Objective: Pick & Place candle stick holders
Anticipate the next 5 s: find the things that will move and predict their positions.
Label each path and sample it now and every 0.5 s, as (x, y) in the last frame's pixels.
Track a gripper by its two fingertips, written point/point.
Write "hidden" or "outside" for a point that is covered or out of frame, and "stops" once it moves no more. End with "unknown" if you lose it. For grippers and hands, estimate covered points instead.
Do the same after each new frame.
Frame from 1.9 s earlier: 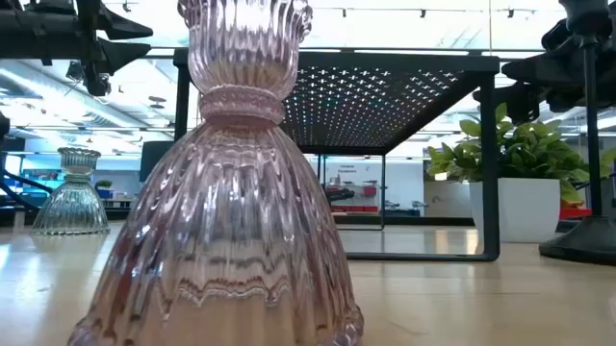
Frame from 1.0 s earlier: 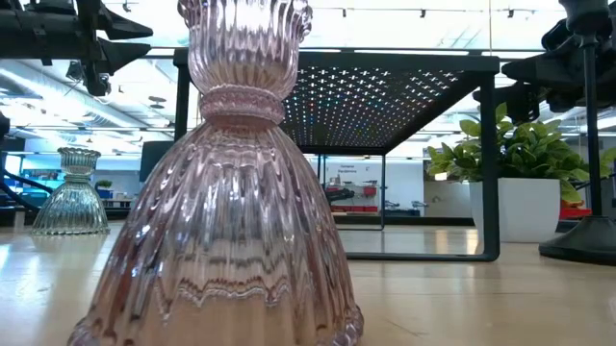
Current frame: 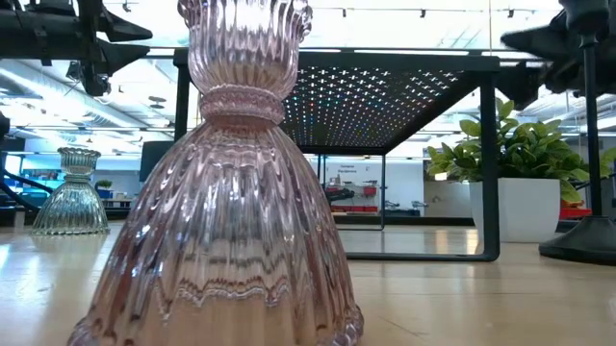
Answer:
robot's left gripper: (151, 47)/(153, 33) (153, 50)/(154, 36) (153, 50)/(154, 36) (152, 57)/(155, 44) (152, 58)/(155, 46) (153, 60)/(156, 48) (154, 62)/(157, 51) stops
robot's right gripper: (497, 39)/(474, 69) (506, 2)/(479, 45) (500, 6)/(479, 48) (470, 15)/(473, 44) (418, 34)/(435, 49) (369, 80)/(382, 94) (334, 122)/(348, 134) (315, 125)/(330, 137) (318, 129)/(336, 140) (303, 140)/(322, 150) (302, 150)/(321, 157)

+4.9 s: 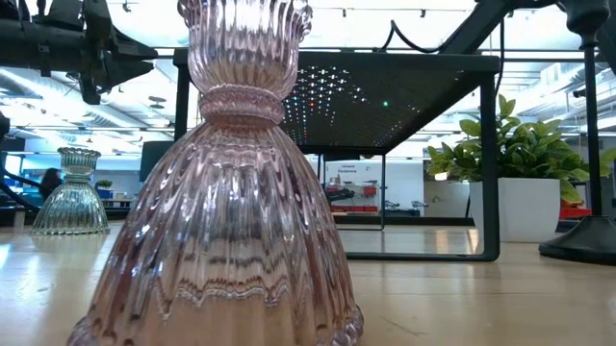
black metal candlestick holder: (320, 173) (320, 173) (324, 152) (329, 132) (352, 52) (334, 48) (325, 61) (322, 69) (327, 70) (332, 71) (335, 70)
robot's right gripper: (302, 150)/(323, 157) (309, 153)/(315, 155) (312, 154)/(313, 154) (324, 113)/(324, 113) (344, 32)/(344, 32) (321, 20)/(321, 20) (301, 43)/(301, 43) (313, 44)/(313, 44) (322, 47)/(322, 47) stops

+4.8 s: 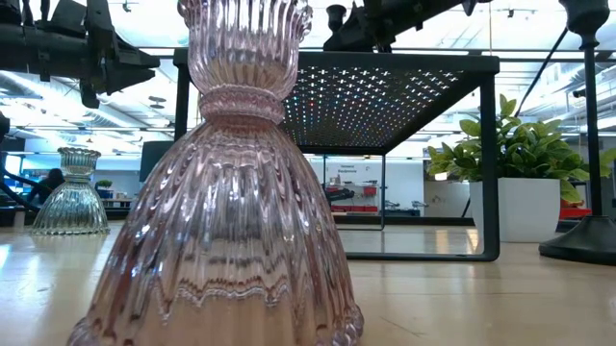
robot's right gripper: (324, 48)/(324, 48) (323, 49)/(324, 50) (321, 44)/(323, 46) (315, 52)/(316, 54) (313, 42)/(314, 44) (308, 47)/(309, 48) (306, 45)/(308, 48) (305, 45)/(314, 55) (304, 47)/(318, 60) (334, 32)/(344, 45) outside/(421, 17)

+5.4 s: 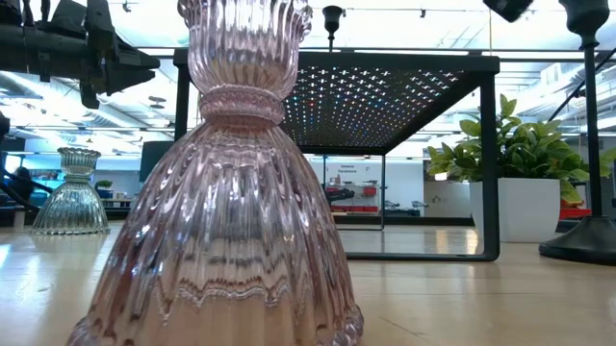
black metal candlestick holder: (593, 131) (593, 131) (593, 131) (593, 131) (593, 131) (593, 131) (599, 131) (579, 117) (517, 84) (454, 50) (418, 44)
robot's right gripper: outside outside/(570, 31) outside/(581, 59) outside/(574, 83) (601, 26)/(545, 89) (591, 46)/(547, 95) (569, 76)/(566, 78) (544, 79)/(543, 79) outside outside (397, 13)/(397, 13)

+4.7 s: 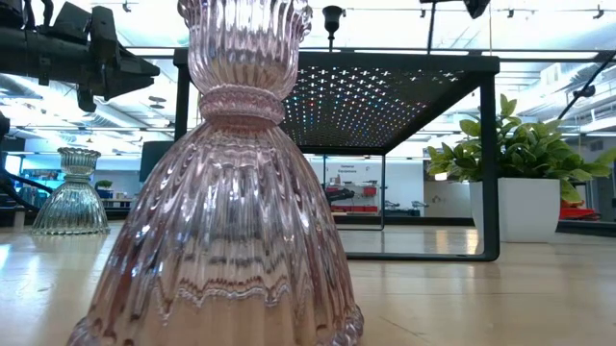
black metal candlestick holder: (429, 37) (410, 50) (391, 63) (376, 73) (373, 74) stops
robot's left gripper: (156, 80)/(161, 71) (156, 80)/(161, 71) (156, 80)/(161, 71) (156, 81)/(161, 72) (156, 81)/(161, 72) (156, 82)/(161, 73) (156, 82)/(161, 73) (156, 82)/(161, 73) (159, 78)/(163, 68) (151, 41)/(141, 23) outside
robot's right gripper: outside (382, 27)/(382, 27) (364, 53)/(364, 53) (363, 54)/(363, 54) (364, 55)/(364, 55) (356, 62)/(356, 62) (355, 59)/(355, 60) (354, 55)/(355, 64) (354, 52)/(356, 68) (359, 62)/(362, 78) (358, 66)/(363, 80)

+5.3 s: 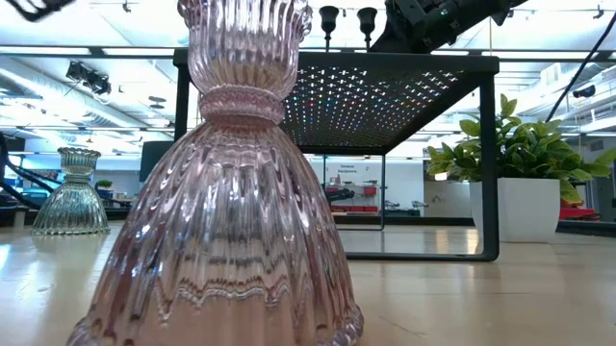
black metal candlestick holder: hidden hidden hidden hidden hidden hidden hidden (131, 0) (192, 14) hidden hidden
robot's left gripper: outside outside outside outside outside outside outside outside outside (249, 19)/(249, 18) (280, 40)/(280, 40)

